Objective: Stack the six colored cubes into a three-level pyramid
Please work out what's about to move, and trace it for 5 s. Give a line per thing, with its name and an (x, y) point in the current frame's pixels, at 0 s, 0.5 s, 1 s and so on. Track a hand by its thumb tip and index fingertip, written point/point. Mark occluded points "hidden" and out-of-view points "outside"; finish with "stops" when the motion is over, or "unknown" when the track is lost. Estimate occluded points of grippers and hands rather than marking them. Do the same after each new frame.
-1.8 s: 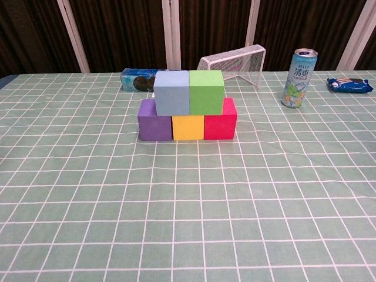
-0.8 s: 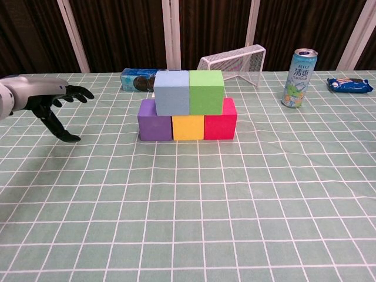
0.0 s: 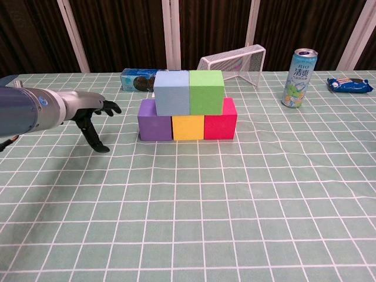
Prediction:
left robot hand: (109, 150)/(120, 112) (115, 156)/(127, 119) (121, 158)/(132, 121) (126, 158)/(137, 121) (131, 159)/(141, 122) (133, 160)/(143, 122) (125, 157)/(137, 117) (100, 149)/(117, 98) (33, 104)/(47, 23) outside outside

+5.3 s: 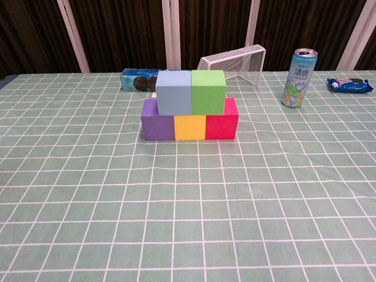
pink cube: hidden hidden hidden hidden (352, 34) (264, 31) (223, 41) (213, 39) (216, 43) (206, 46) (199, 51)
right robot hand: outside outside outside outside (372, 41)/(351, 27) (274, 33)/(264, 23) (228, 45)/(225, 33) (217, 45)/(216, 32) (220, 49)/(216, 36) (209, 50)/(206, 38) (201, 55)/(199, 43)

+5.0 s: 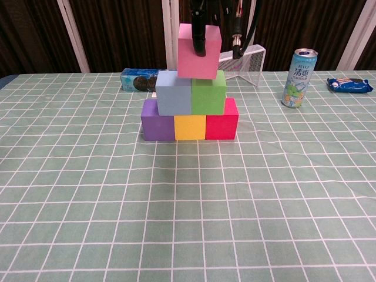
pink cube: (199, 51) (194, 55) (189, 57) (193, 56) (196, 57) (199, 57) (197, 59) (196, 61) (194, 61) stops
right robot hand: (201, 55)/(199, 43) (196, 59)/(195, 47) (191, 61)/(190, 49) (195, 59)/(193, 48) (198, 60)/(196, 49) (201, 60)/(199, 49) (200, 62)/(198, 51) (198, 64)/(197, 52) (196, 63)/(194, 53) (194, 62)/(193, 51) (194, 58)/(196, 43)

